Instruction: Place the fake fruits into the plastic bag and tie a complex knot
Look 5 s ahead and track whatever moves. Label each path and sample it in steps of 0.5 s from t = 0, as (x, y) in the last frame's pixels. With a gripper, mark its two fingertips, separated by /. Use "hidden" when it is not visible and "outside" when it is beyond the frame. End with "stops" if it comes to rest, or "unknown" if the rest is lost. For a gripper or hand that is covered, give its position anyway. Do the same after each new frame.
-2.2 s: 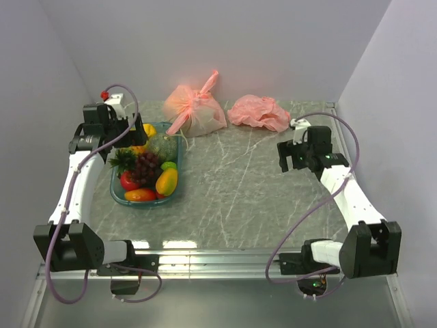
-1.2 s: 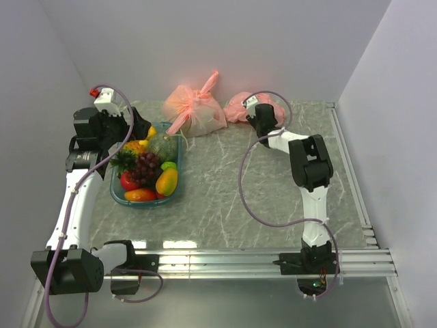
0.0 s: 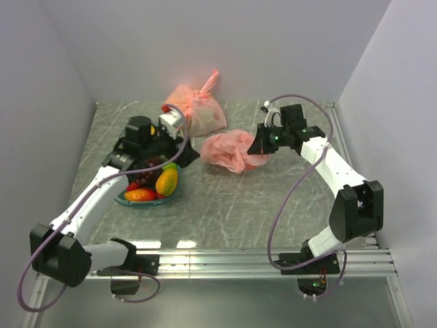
pink plastic bag: (234, 150) (238, 159) (240, 164) (243, 164) (241, 165) (239, 167) (243, 170) (245, 176) (247, 172) (249, 165) (249, 173)
robot's left gripper: (183, 140)/(199, 154) (201, 151)/(212, 163) (195, 164)/(195, 164) (207, 164)/(207, 164) (207, 166)/(207, 166) (203, 141)/(203, 141) (188, 135)/(195, 137) (212, 164)/(224, 164) (240, 169)/(245, 167) (203, 146)/(203, 146) (223, 153)/(223, 153)
robot's right gripper: (248, 152)/(248, 152) (245, 161)/(245, 161) (275, 157)/(275, 157) (271, 145)/(289, 141) (244, 152)/(261, 136) (263, 154)/(263, 154) (260, 176)/(260, 176) (257, 179)/(257, 179) (260, 180)/(260, 180) (290, 179)/(290, 179) (270, 163)/(287, 153)

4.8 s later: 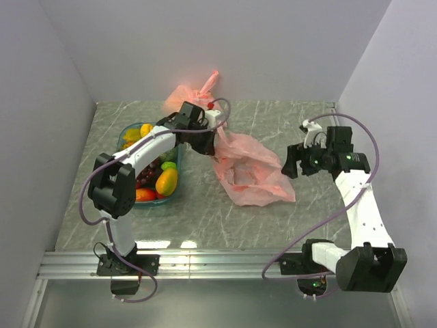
pink plastic bag: (250, 171) (246, 176) (251, 176) (256, 185) (259, 185) (254, 186) (253, 187) (250, 190) (246, 193) (250, 192) (243, 191)
yellow-green mango: (167, 182) (167, 182) (167, 182) (167, 182) (167, 182) (167, 182) (169, 180) (179, 170) (231, 162) (242, 204) (233, 200)
robot's left gripper: (214, 154)/(214, 154) (225, 155)/(225, 155) (224, 159)/(224, 159) (218, 160)/(221, 166) (169, 126)/(185, 137) (154, 167)/(171, 176) (163, 176)/(178, 185) (169, 163)/(182, 171) (233, 157)/(239, 170) (237, 204)/(238, 219) (230, 171)/(236, 191)
robot's right gripper: (282, 171)/(299, 166) (255, 157)/(272, 143) (264, 152)/(264, 152) (271, 153)/(271, 153) (278, 152)/(278, 152) (276, 156)/(276, 156) (274, 156)/(274, 156) (268, 157)/(268, 157) (261, 160)/(261, 160) (263, 153)/(263, 153) (262, 162)/(262, 162)

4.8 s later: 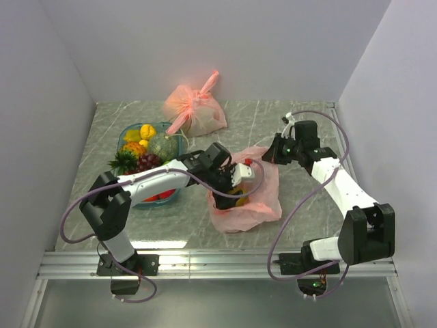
yellow-green mango: (235, 198) (229, 204) (229, 204) (229, 204) (229, 204) (229, 204) (229, 204) (227, 206) stops
small toy pineapple: (130, 154) hidden hidden (130, 154) (130, 153) (133, 140) (185, 145) (233, 191) (241, 191) stops
robot's left gripper: (232, 190)/(235, 209) (201, 135)/(214, 152) (116, 140)/(140, 147) (115, 153)/(137, 159) (119, 166)/(131, 169) (118, 151)/(122, 152) (165, 140)/(169, 143) (215, 192)/(217, 196) (231, 183)/(234, 187) (219, 198)/(228, 214) (186, 150)/(201, 166)
robot's right gripper: (263, 158)/(263, 158) (261, 164)/(261, 164) (261, 164)/(261, 164) (261, 164)/(261, 164) (261, 164)/(261, 164) (261, 164)/(261, 164) (261, 164)/(261, 164) stops

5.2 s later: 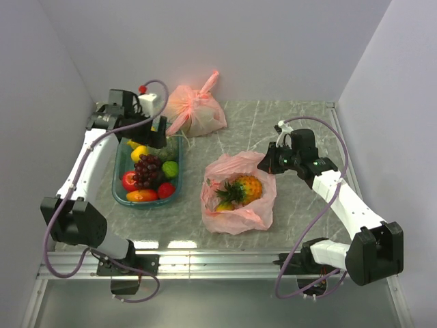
bunch of purple grapes: (147, 171) (147, 172) (148, 172) (156, 161) (178, 135) (226, 165) (238, 201) (240, 202) stops
robot's left gripper: (146, 138)/(167, 144) (133, 167)/(154, 170) (146, 170)/(151, 170) (142, 157)/(142, 157) (178, 131)/(178, 131) (244, 182)/(244, 182) (236, 213)/(236, 213) (225, 165)/(231, 178) (129, 118)/(146, 117) (134, 131)/(151, 129) (145, 133)/(154, 131)

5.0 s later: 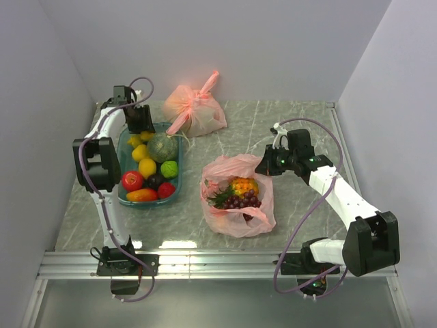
pink plastic bag: (238, 195) (238, 195) (238, 195) (239, 194) (240, 193) (242, 191) (243, 195) (242, 193) (241, 190) (240, 186) (236, 181)
small toy pineapple: (236, 191) (236, 191) (236, 191) (238, 189) (240, 188) (243, 187) (244, 188) (244, 187) (246, 185) (246, 184) (244, 180)
bunch of purple grapes: (242, 202) (242, 202) (242, 202) (242, 201) (244, 202) (246, 202) (246, 206) (246, 206) (246, 206) hidden (232, 195)
wrinkled yellow fruit: (147, 133) (166, 117) (239, 178) (247, 168) (245, 167) (243, 166) (243, 170) hidden (241, 166) (244, 164) (246, 162)
robot's left gripper: (145, 133)/(154, 131) (165, 113)/(175, 115) (243, 173)/(246, 180) (247, 163)/(252, 170) (239, 157)/(250, 170) (223, 144)/(233, 158) (240, 192)/(236, 217) (252, 210)/(251, 215) (233, 212)/(233, 212) (222, 191)/(222, 191) (222, 156)/(222, 156)
robot's right gripper: (256, 170)/(256, 170) (256, 170)/(256, 170) (256, 168)/(256, 168) (258, 164)/(258, 164) (261, 168)/(261, 168) (262, 175)/(262, 175) (260, 184)/(261, 184) (266, 172)/(276, 170) (258, 160)/(271, 161) (258, 164)/(259, 164) (272, 146)/(272, 146)

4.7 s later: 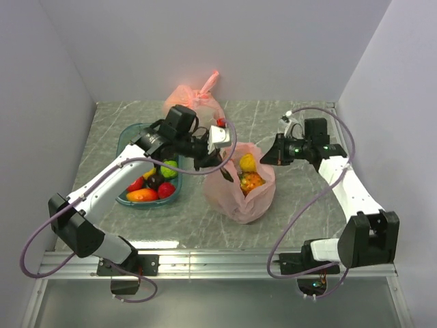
pink plastic bag: (240, 184) (234, 179) (229, 180) (228, 180) (228, 180) (240, 161) (240, 154) (244, 159) (249, 166) (251, 168) (237, 156)
yellow-green mango: hidden (214, 187) (211, 189) (211, 189) (211, 189) hidden hidden hidden (237, 159) (238, 160) (218, 149)
small toy pineapple: (247, 182) (242, 178) (236, 176) (235, 176) (235, 176) (245, 161) (240, 160) (250, 169) (261, 179) (261, 183) (241, 163)
wrinkled yellow fruit: (249, 163) (244, 161) (239, 159) (239, 158) (238, 158) (240, 149) (240, 146) hidden hidden (268, 181) (250, 162)
robot's left gripper: (224, 165)/(224, 165) (214, 178)/(214, 178) (207, 190)/(207, 190) (207, 186)/(207, 186) (208, 183)/(208, 183) (208, 153)/(208, 153) (194, 124)/(194, 124) (194, 126)/(199, 135) (183, 121)/(197, 134) (214, 133)/(226, 144) (205, 113)/(205, 113)
robot's right gripper: (261, 160)/(261, 160) (256, 163)/(256, 163) (252, 161)/(264, 155) (256, 146)/(268, 151) (249, 148)/(255, 156) (271, 134)/(271, 134) (305, 115)/(305, 115) (293, 135)/(293, 135) (290, 140)/(290, 140) (291, 141)/(291, 141) (297, 132)/(297, 132)

